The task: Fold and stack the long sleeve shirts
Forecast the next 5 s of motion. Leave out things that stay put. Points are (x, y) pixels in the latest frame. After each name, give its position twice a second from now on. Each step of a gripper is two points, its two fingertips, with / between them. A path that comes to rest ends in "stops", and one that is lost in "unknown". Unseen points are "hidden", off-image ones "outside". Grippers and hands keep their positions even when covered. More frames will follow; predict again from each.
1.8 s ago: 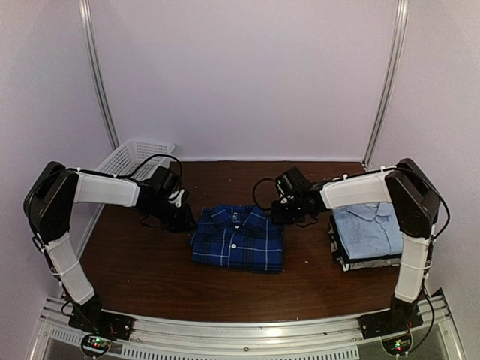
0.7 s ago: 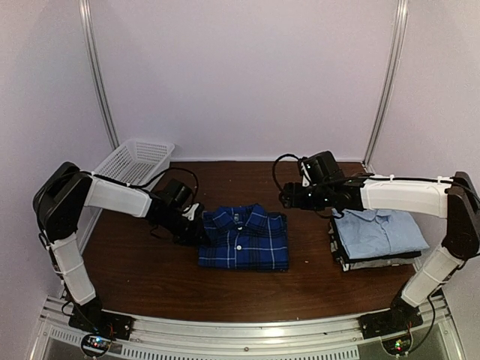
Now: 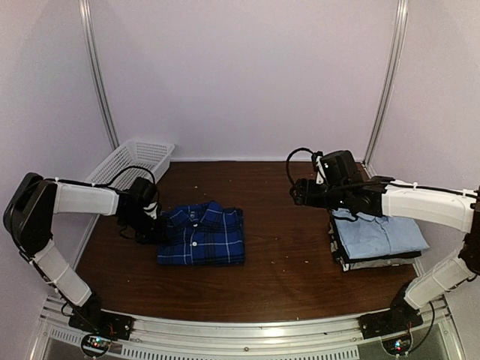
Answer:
blue plaid folded shirt: (200, 235) (190, 233) stops
stack of light blue, black and grey folded shirts: (375, 236) (375, 236) (375, 236) (375, 236) (375, 236) (375, 236) (377, 236) (378, 236) (378, 236) (352, 237) (314, 236)
robot's left gripper: (166, 242)/(167, 241) (155, 236)/(157, 236) (143, 219)/(164, 215) (150, 193)/(176, 192) (158, 182)/(180, 182) (165, 185)/(186, 187) (165, 188)/(186, 190) (165, 189)/(187, 190) (166, 189)/(187, 191) (165, 192)/(187, 193) (160, 202)/(183, 201)
robot's right gripper: (291, 191)/(311, 194) (295, 186)/(322, 190) (309, 183)/(337, 189) (312, 194)/(341, 198) (315, 230)/(334, 229) (325, 249)/(335, 249) (330, 250)/(338, 250) (335, 255)/(342, 254) (337, 254)/(337, 254) (300, 250)/(300, 250) (256, 248)/(256, 248)

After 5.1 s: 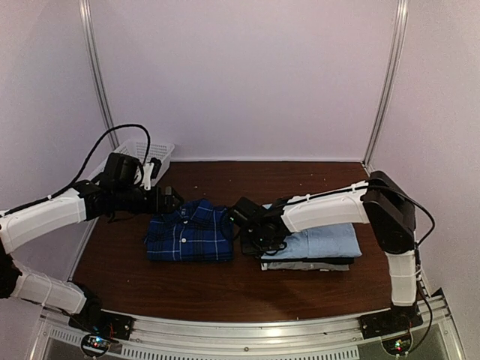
blue plaid folded shirt: (190, 232) (190, 232) (187, 232) (187, 232) (187, 232) (187, 232) (187, 232) (187, 230) (192, 206) (241, 201) (293, 208)
stack of light blue, black and grey folded shirts: (307, 236) (296, 235) stops
robot's left gripper: (160, 202)/(183, 201) (158, 208)/(182, 207) (157, 210)/(181, 208) (139, 207)/(163, 202) (139, 217)/(161, 210) (146, 232)/(166, 223) (153, 232)/(161, 228) (156, 224)/(156, 223) (162, 196)/(163, 196) (206, 186)/(207, 185) (264, 205)/(264, 205)
robot's right gripper: (253, 248)/(253, 248) (240, 252)/(240, 252) (224, 249)/(238, 248) (215, 234)/(231, 233) (217, 221)/(233, 221) (220, 229)/(236, 229) (218, 228)/(230, 228) (222, 224)/(222, 224) (222, 194)/(223, 194) (266, 174)/(267, 174) (321, 192)/(321, 192)

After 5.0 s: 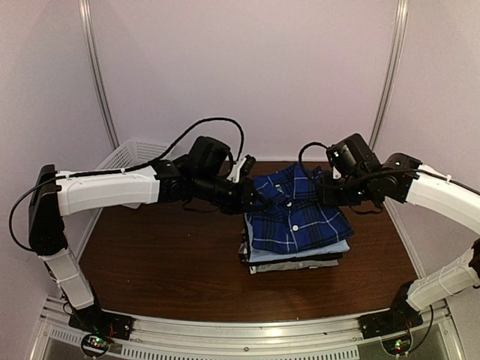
blue plaid folded shirt: (297, 209) (307, 217) (305, 223) (303, 225) (301, 226) (301, 226) (299, 230) (299, 233) stops
robot's left gripper: (266, 207)/(267, 206) (274, 214)/(275, 214) (268, 216)/(269, 216) (255, 226)/(261, 224) (250, 226)/(256, 225) (245, 217)/(252, 215) (238, 210)/(246, 209) (233, 203)/(240, 201) (228, 197)/(236, 196) (231, 197)/(238, 196) (234, 200)/(241, 199)
robot's right gripper: (323, 193)/(324, 193) (334, 200)/(334, 201) (334, 213)/(342, 213) (326, 199)/(342, 200) (326, 219)/(344, 220) (323, 208)/(340, 210) (297, 239)/(314, 238) (291, 255)/(310, 252) (300, 258)/(323, 257) (316, 214)/(340, 218) (315, 207)/(330, 209)

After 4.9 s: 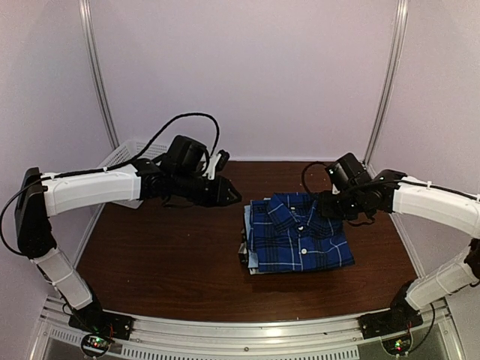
blue plaid folded shirt: (299, 234) (300, 233) (300, 232) (300, 232) (300, 232) (300, 232) (299, 223) (297, 198) (296, 177) (296, 170) (296, 165)
stack of light blue, black and grey folded shirts: (293, 235) (293, 235) (293, 235) (293, 235) (293, 235) (293, 235) (293, 227) (292, 205) (290, 184) (290, 177) (290, 173)
robot's left gripper: (233, 200)/(241, 199) (235, 202)/(242, 201) (235, 202)/(242, 202) (234, 202)/(242, 201) (234, 201)/(241, 201) (230, 200)/(237, 199) (227, 196)/(235, 196) (224, 195)/(231, 194) (221, 193)/(228, 192) (218, 196)/(226, 195) (215, 193)/(224, 192)
robot's right gripper: (316, 208)/(332, 210) (312, 201)/(321, 202) (306, 193)/(323, 195) (298, 215)/(321, 215) (291, 288)/(313, 284) (276, 290)/(300, 288) (273, 269)/(296, 269) (273, 236)/(294, 237) (272, 209)/(292, 210) (276, 198)/(295, 199) (277, 200)/(300, 201)

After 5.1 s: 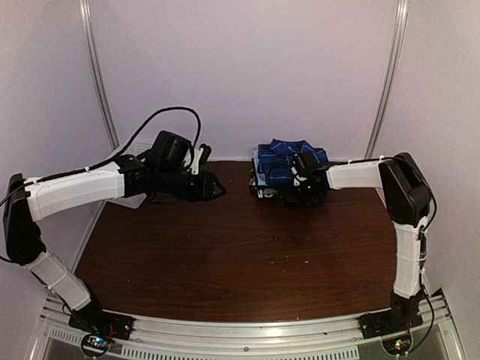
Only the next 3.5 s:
robot's left gripper: (214, 193)/(225, 192) (200, 191)/(225, 188) (171, 183)/(198, 180) (147, 180)/(175, 176) stops
robot's right gripper: (279, 200)/(302, 202) (284, 194)/(310, 196) (313, 176)/(338, 181) (342, 164)/(366, 172) (342, 167)/(366, 175) stops

